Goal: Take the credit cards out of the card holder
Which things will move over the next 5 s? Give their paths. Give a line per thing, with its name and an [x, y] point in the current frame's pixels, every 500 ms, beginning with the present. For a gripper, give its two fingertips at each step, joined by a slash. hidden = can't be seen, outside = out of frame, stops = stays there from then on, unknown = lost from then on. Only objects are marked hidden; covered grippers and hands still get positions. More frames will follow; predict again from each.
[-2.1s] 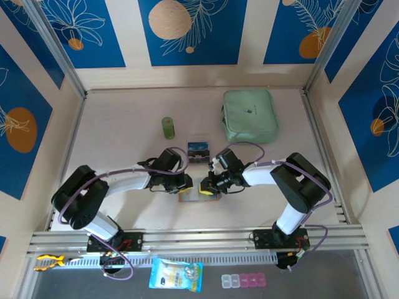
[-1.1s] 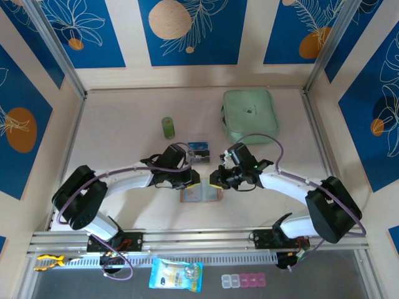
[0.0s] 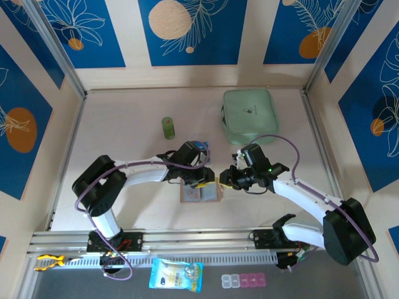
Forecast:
robot's left gripper: [207, 184]/[214, 182] [205, 182]/[212, 179] [190, 182]/[194, 180] [184, 189]/[185, 188] [184, 190]/[185, 190] [184, 190]/[185, 190] [184, 190]/[185, 190] [184, 191]/[185, 190] [184, 191]/[185, 191] [184, 190]/[185, 189] [189, 192]/[189, 192]
robot's right gripper: [220, 181]/[223, 182] [218, 183]/[221, 185] [207, 184]/[210, 185] [201, 186]/[203, 186] [200, 188]/[203, 188] [197, 188]/[201, 189] [196, 189]/[200, 190] [194, 189]/[198, 190] [197, 190]/[201, 191] stops

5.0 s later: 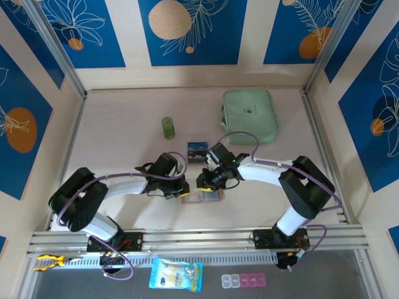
pale pink credit card: [196, 190] [196, 190] [196, 190] [196, 190] [199, 189] [203, 188] [206, 181] [206, 168] [201, 143] [202, 134] [203, 133]
robot's left gripper: [189, 192]/[189, 192] [188, 193]/[189, 193] [189, 193]/[189, 193] [189, 193]/[189, 193] [189, 193]/[189, 193] [189, 193]/[189, 193] [189, 193]/[189, 192] [187, 188]/[189, 187] [176, 184]/[178, 183] [168, 186]/[170, 185] [164, 188]/[166, 187]
robot's right gripper: [198, 187]/[202, 188] [200, 189]/[204, 190] [199, 190]/[203, 191] [201, 190]/[202, 190] [206, 188]/[207, 188] [209, 188]/[210, 188] [210, 180]/[211, 180] [210, 168]/[210, 168] [206, 141]/[206, 141] [205, 131]/[205, 131] [205, 131]/[206, 131]

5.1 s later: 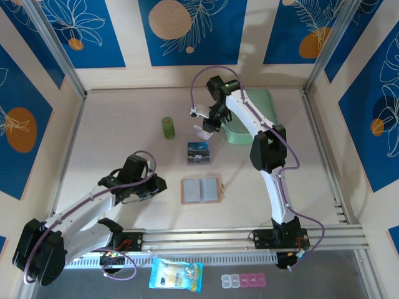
robot's left gripper: [164, 188]/[166, 187] [163, 189]/[165, 188] [163, 189]/[165, 188] [163, 189]/[165, 188] [163, 189]/[165, 188] [167, 188]/[169, 187] [178, 191]/[179, 190] [183, 191]/[183, 191] [182, 193]/[182, 193] stops
robot's right gripper: [205, 131]/[205, 131] [206, 132]/[206, 130] [201, 128]/[201, 126] [199, 132]/[200, 129] [200, 134]/[200, 130] [200, 136]/[202, 133] [202, 151]/[203, 150] [200, 178]/[203, 178] [193, 186]/[198, 187] [192, 193]/[197, 193] [191, 192]/[194, 192]

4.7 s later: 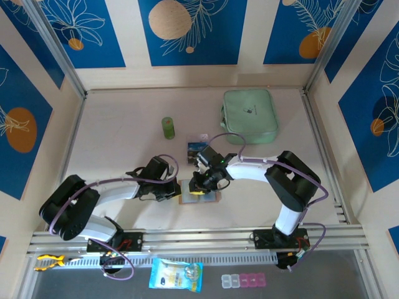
robot's left gripper: [180, 194]/[180, 194] [180, 194]/[180, 194] [180, 194]/[180, 194] [180, 188]/[181, 187] [188, 189]/[192, 187] [190, 190]/[193, 188] [192, 188]/[195, 186] [202, 184]/[206, 182] [206, 185]/[211, 183] [200, 185]/[204, 183] [184, 188]/[186, 187]
robot's right gripper: [191, 192]/[195, 192] [193, 191]/[196, 192] [198, 191]/[202, 192] [201, 192]/[203, 193] [201, 191]/[202, 192] [201, 191]/[202, 192] [202, 187]/[205, 188] [209, 181]/[212, 182] [215, 178]/[220, 180] [212, 183]/[215, 184] [201, 186]/[204, 187]

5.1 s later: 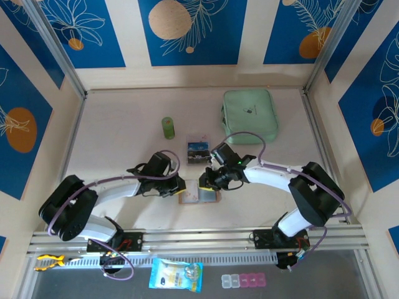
pale pink credit card: [191, 191] [191, 191] [191, 191] [191, 191] [192, 191] [193, 191] [194, 191] [194, 191] [194, 191] [195, 190] [200, 190]
robot's right gripper: [200, 186]/[203, 187] [196, 187]/[199, 188] [195, 189]/[199, 190] [193, 189]/[196, 190] [196, 189]/[199, 190] [196, 186]/[199, 187] [198, 188]/[202, 188] [199, 189]/[203, 190] [198, 190]/[200, 190] [199, 188]/[200, 189] [207, 187]/[207, 187]

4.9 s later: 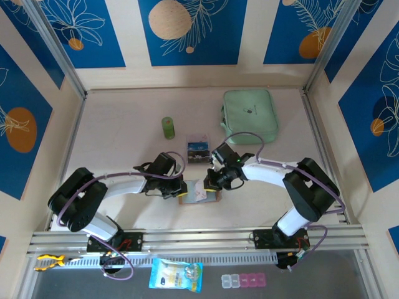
pale pink credit card: [200, 190] [202, 190] [203, 190] [204, 188] [208, 184] [208, 159] [203, 140] [201, 134] [199, 138] stops
robot's left gripper: [187, 192]/[187, 192] [185, 192]/[185, 192] [189, 192]/[189, 192] [191, 191]/[191, 191] [188, 191]/[188, 191] [184, 189]/[184, 189] [173, 188]/[173, 188] [165, 188]/[165, 188] [163, 187]/[163, 187] [157, 189]/[164, 185] [139, 174]/[159, 167]
robot's right gripper: [206, 188]/[206, 188] [209, 187]/[209, 187] [207, 187]/[208, 187] [207, 187]/[207, 187] [212, 181]/[213, 181] [212, 159]/[212, 158] [207, 138]/[207, 138] [204, 132]/[204, 131] [204, 134]/[204, 131] [209, 136]/[211, 128] [226, 149]/[238, 132]

